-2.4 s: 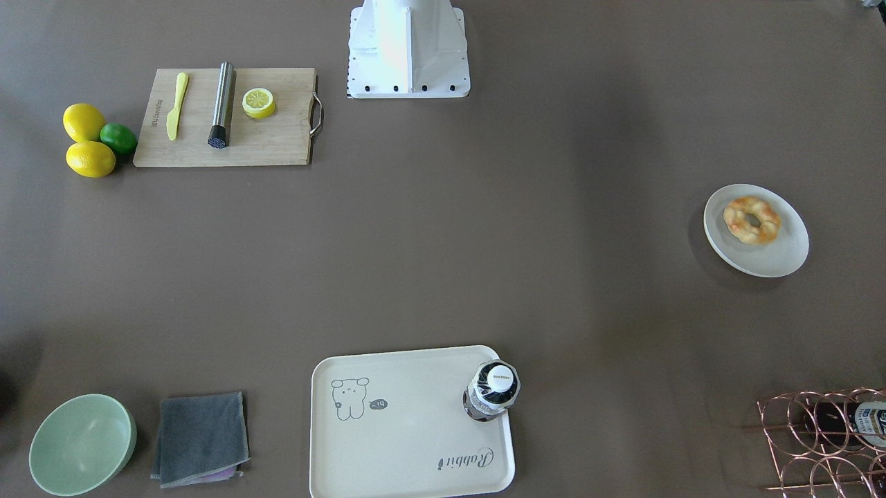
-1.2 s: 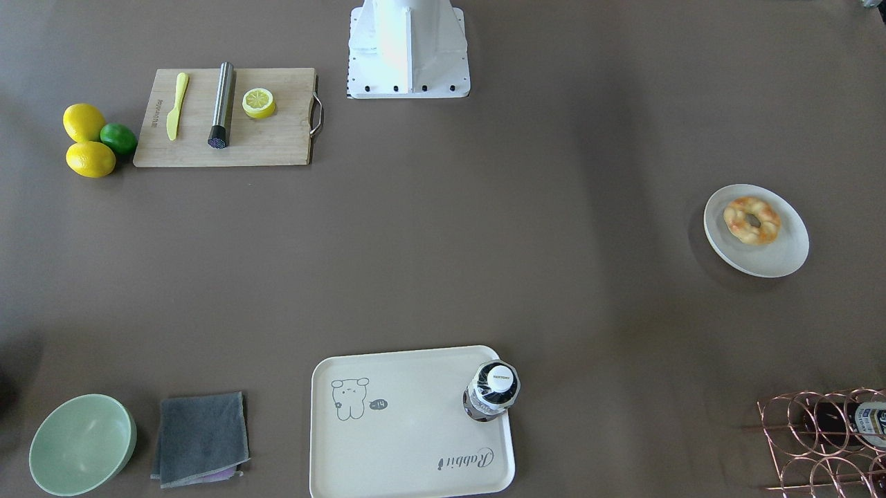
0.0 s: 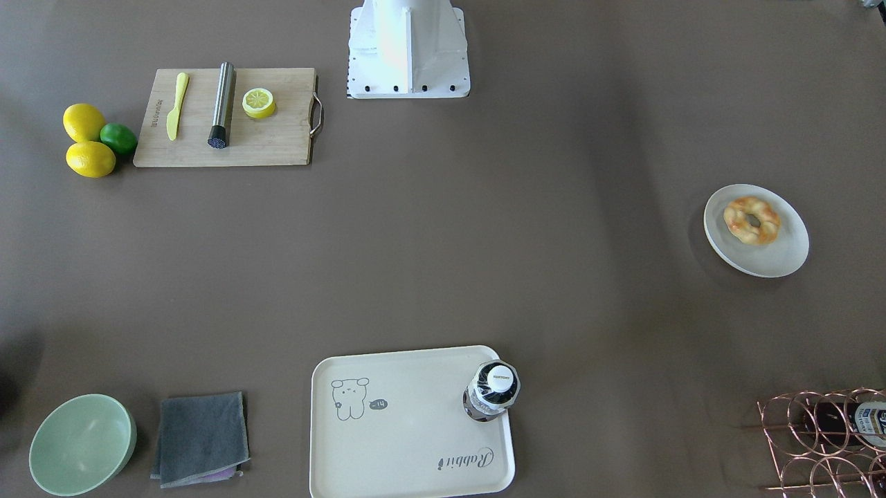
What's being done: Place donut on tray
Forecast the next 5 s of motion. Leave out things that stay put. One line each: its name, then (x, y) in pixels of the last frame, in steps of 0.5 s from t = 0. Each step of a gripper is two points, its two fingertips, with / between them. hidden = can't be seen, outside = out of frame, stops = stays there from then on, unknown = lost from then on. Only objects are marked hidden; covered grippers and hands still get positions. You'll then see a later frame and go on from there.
white round plate: (756, 231) (756, 231) (756, 231) (756, 231) (756, 231) (757, 229) (760, 225) (736, 233) (695, 241) (599, 235) (504, 229)
golden twisted donut: (752, 220) (752, 220) (752, 220) (752, 220) (752, 220) (754, 218) (758, 215) (735, 220) (695, 225) (601, 221) (507, 216)
robot's left gripper: outside outside/(857, 157) (865, 198)/(820, 188) (840, 224)/(797, 218) (830, 235)/(788, 230) (817, 238)/(781, 233) (805, 239)/(784, 237) (779, 238)/(774, 237) (744, 242)/(742, 242) (662, 245)/(661, 245) (552, 231)/(551, 232)
robot's right gripper: outside outside outside outside outside outside outside outside outside outside (96, 202)/(42, 211)

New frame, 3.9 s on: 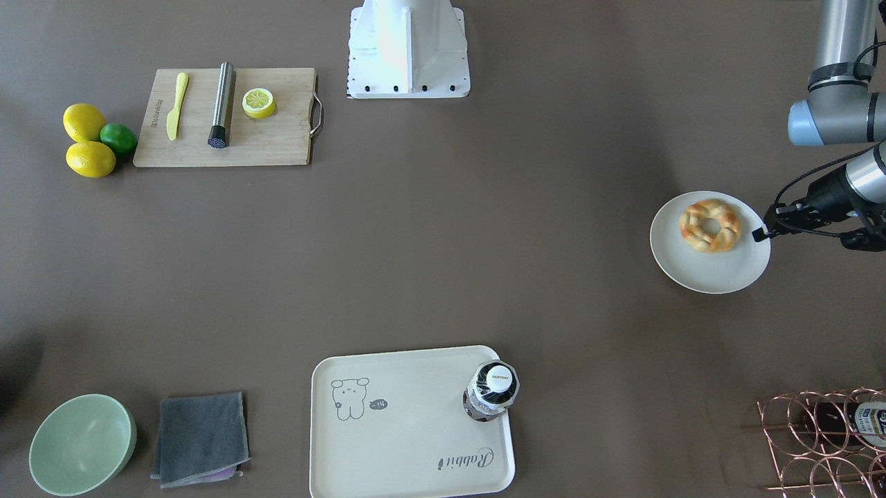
white round plate: (710, 242) (615, 236) (519, 230) (426, 224) (395, 209) (365, 194) (346, 181) (335, 169) (339, 187) (342, 206) (347, 246)
golden twisted donut: (710, 225) (616, 221) (522, 217) (430, 213) (400, 198) (369, 184) (351, 171) (339, 159) (348, 185) (356, 212) (364, 259)
robot's left gripper: (750, 240)/(748, 240) (680, 246)/(678, 246) (569, 236)/(567, 236) (479, 203)/(476, 204) (436, 182)/(433, 182) (402, 165)/(400, 165) (391, 151)/(388, 151) (391, 149)/(389, 150) (392, 150)/(389, 151) (417, 152)/(384, 156) (442, 160)/(400, 166)
robot's right gripper: outside outside (74, 198)/(19, 209) (196, 204)/(148, 209) (267, 190)/(220, 196) (297, 184)/(250, 189) (298, 180)/(254, 186) (288, 180)/(276, 181) (284, 180)/(281, 181) (286, 192)/(283, 192) (301, 256)/(298, 255)

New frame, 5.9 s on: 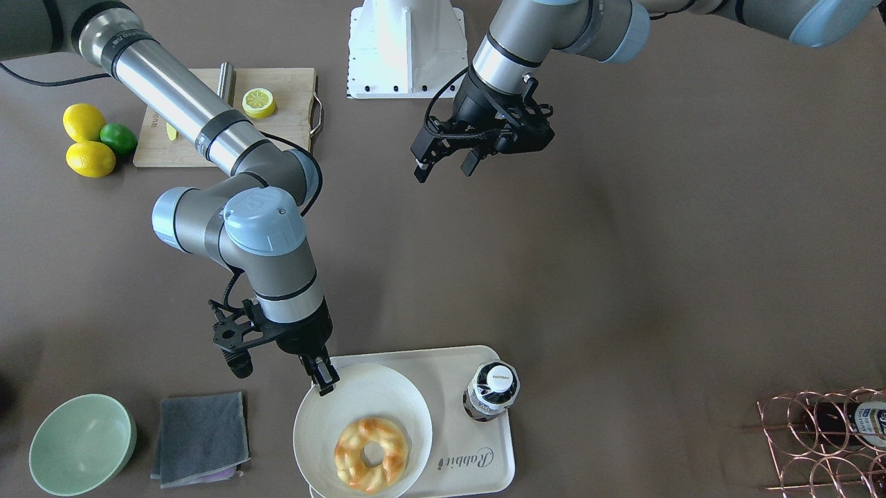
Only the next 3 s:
white round plate: (363, 432) (378, 434) (384, 433) stops
golden twisted donut: (371, 454) (387, 457) (396, 455) stops
robot's left gripper: (462, 173)/(419, 178) (467, 180)/(424, 186) (491, 186)/(445, 193) (597, 188)/(541, 191) (740, 193)/(674, 190) outside/(853, 154) outside
robot's right gripper: (327, 391)/(326, 389) (343, 401)/(340, 395) (354, 411)/(316, 381) (231, 373)/(173, 362) (0, 323)/outside outside outside

